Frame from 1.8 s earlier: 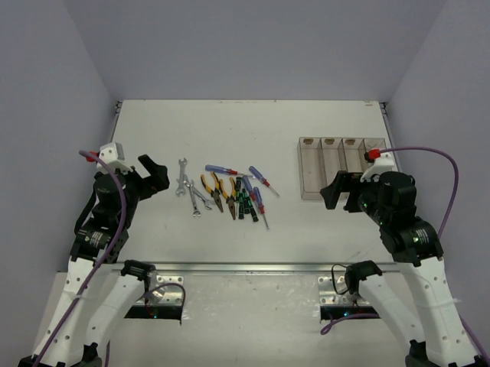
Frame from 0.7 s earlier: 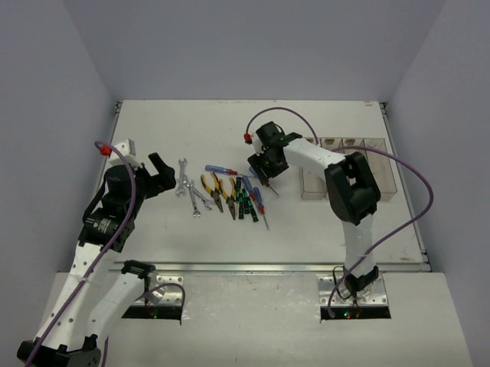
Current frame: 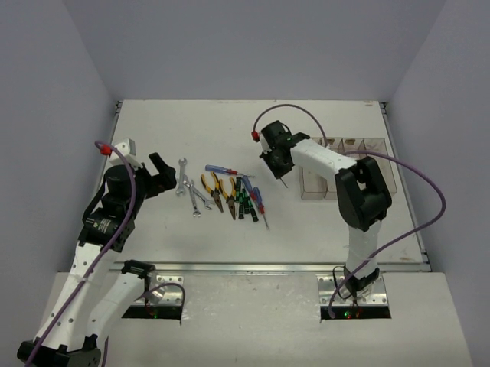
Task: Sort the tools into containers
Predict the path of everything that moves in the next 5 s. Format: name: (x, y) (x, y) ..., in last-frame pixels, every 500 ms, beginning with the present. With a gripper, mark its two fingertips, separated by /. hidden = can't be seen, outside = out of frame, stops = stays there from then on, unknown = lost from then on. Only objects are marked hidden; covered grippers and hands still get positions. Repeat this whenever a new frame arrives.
blue and red screwdriver: (276, 172) (295, 173) (313, 175) (313, 175) (313, 174) (313, 174) (313, 174) (313, 174) hidden hidden (313, 174)
blue and red screwdriver: (261, 206) (261, 206) (261, 206) (261, 206) (263, 206) (284, 183) (308, 165) (305, 171) stops
blue and red screwdriver: (251, 193) (251, 193) (251, 193) (251, 193) (251, 193) (251, 193) (251, 193) (251, 193) (252, 193) (252, 192) (280, 175)
robot's right gripper: (278, 176)/(279, 176) (317, 161)/(317, 160) (298, 166)/(316, 162) (259, 193)/(265, 190) (258, 200)/(262, 198) (272, 187)/(275, 186) (310, 148)/(313, 147) (280, 156)/(289, 153) (245, 186)/(249, 184) (247, 184)/(250, 183) (265, 166)/(267, 165)

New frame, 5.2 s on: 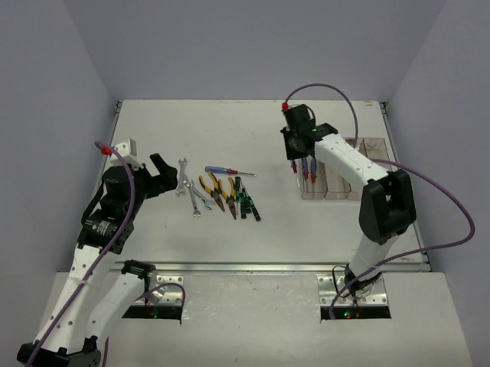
blue and red screwdriver: (294, 166) (309, 175) hidden (309, 175) hidden hidden (310, 176) stops
blue and red screwdriver: (227, 171) (227, 171) (227, 171) (229, 171) (240, 156) (271, 156) (305, 158) (307, 165) stops
small green and black screwdriver: (252, 205) (252, 205) (252, 205) (252, 205) (252, 205) (252, 205) (252, 205) (252, 205) (253, 205) (255, 205) (270, 198)
robot's right gripper: (290, 156)/(292, 155) (302, 159)/(320, 156) (222, 172)/(230, 160) (222, 173)/(226, 164) (228, 162)/(229, 160) (322, 130)/(325, 130) (309, 155)/(317, 155) (278, 156)/(293, 154) (252, 197)/(257, 195) (253, 208)/(256, 207) (265, 202)/(265, 202)

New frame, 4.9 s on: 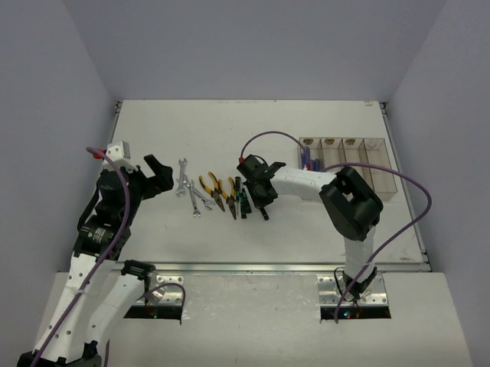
small green and black screwdriver: (259, 204) (315, 174) (335, 165) (334, 167) (334, 167) (334, 167) (334, 167) (334, 167) (334, 168) (339, 177) hidden
small green and black screwdriver: (246, 198) (246, 198) (246, 198) (246, 198) (246, 198) (245, 198) (250, 196) (261, 192) (326, 157) (328, 167) (328, 167)
robot's right gripper: (261, 206)/(261, 206) (327, 153)/(327, 153) (321, 161)/(347, 157) (252, 179)/(274, 175) (244, 200)/(256, 195) (246, 201)/(254, 198) (245, 201)/(250, 200) (262, 200)/(263, 200) (329, 160)/(329, 160) (323, 166)/(339, 165) (248, 199)/(259, 196)

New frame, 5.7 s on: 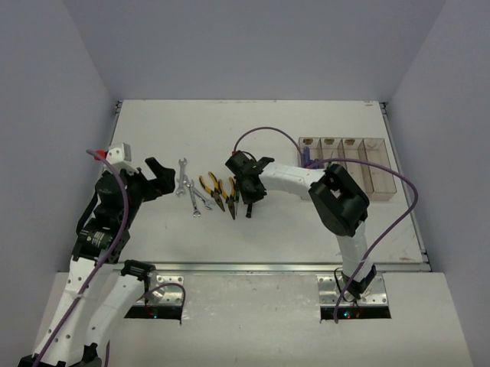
small green and black screwdriver: (250, 201) (285, 186) (323, 169) (332, 172) (330, 174) (330, 174) (330, 174) hidden hidden (331, 174) (330, 174)
small green and black screwdriver: (237, 193) (237, 193) (237, 193) (237, 193) (237, 193) (237, 193) (241, 196) (261, 191) (296, 176) (332, 161) (335, 165)
robot's left gripper: (146, 176)/(174, 170) (146, 176)/(173, 171) (148, 176)/(175, 171) (171, 177)/(197, 173) (234, 178)/(245, 179) (237, 178)/(246, 179) (242, 180)/(243, 180) (257, 184)/(259, 184) (280, 178)/(282, 177) (212, 161)/(238, 153) (195, 178)/(222, 171)
robot's right gripper: (250, 202)/(253, 201) (262, 203)/(262, 203) (334, 153)/(334, 153) (327, 161)/(344, 159) (302, 174)/(320, 176) (299, 178)/(315, 179) (294, 179)/(312, 181) (270, 206)/(283, 205) (271, 198)/(271, 198) (324, 164)/(325, 164) (331, 163)/(349, 162)

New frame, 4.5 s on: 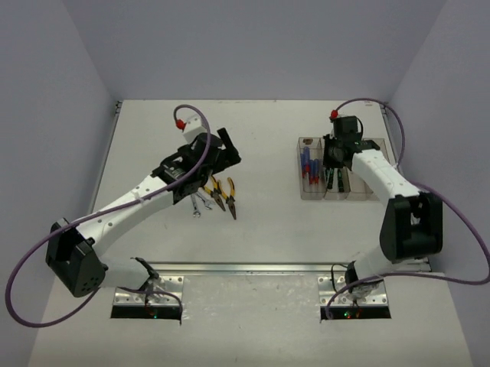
yellow-handled pliers: (229, 197) (229, 197) (229, 197) (229, 197) (231, 198) (240, 198) (264, 193) (268, 192) (301, 176) (355, 153) (353, 170)
robot's left gripper: (212, 162)/(238, 153) (195, 178)/(222, 172) (206, 178)/(231, 170) (227, 179)/(239, 177) (238, 182)/(238, 182) (243, 177)/(244, 177) (273, 169)/(273, 169) (265, 168)/(276, 166) (209, 145)/(235, 135) (199, 192)/(225, 189) (200, 189)/(227, 185)
robot's right gripper: (324, 164)/(325, 164) (331, 163)/(349, 162) (299, 159)/(324, 160) (294, 171)/(310, 173) (290, 169)/(305, 171) (272, 202)/(285, 201) (258, 196)/(268, 193) (260, 195)/(261, 195) (314, 169)/(317, 169) (356, 151)/(359, 151) (348, 154)/(374, 154)

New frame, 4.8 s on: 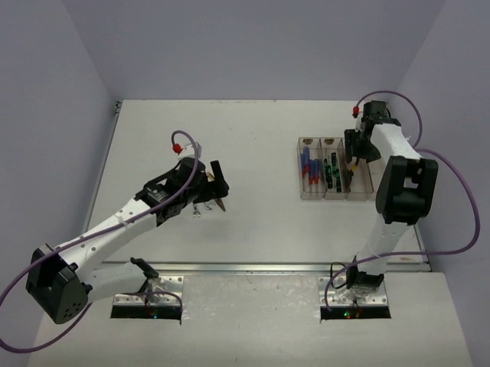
yellow-handled pliers: (214, 191) (214, 191) (214, 191) (217, 190) (236, 191) (260, 187) (295, 181) (352, 164) (356, 170) hidden hidden
robot's left gripper: (201, 190)/(227, 187) (201, 186)/(225, 179) (197, 181)/(207, 177) (205, 182)/(206, 182) (223, 185)/(223, 184) (256, 174)/(256, 174) (228, 169)/(253, 161) (205, 204)/(230, 200) (188, 199)/(213, 192) (179, 205)/(195, 198) (186, 201)/(195, 197)
robot's right gripper: (350, 161)/(366, 160) (327, 146)/(355, 144) (311, 166)/(337, 165) (304, 165)/(328, 163) (267, 184)/(281, 181) (252, 195)/(261, 195) (293, 184)/(296, 184) (356, 157)/(359, 157) (342, 157)/(369, 155) (292, 176)/(311, 173) (288, 174)/(305, 171)

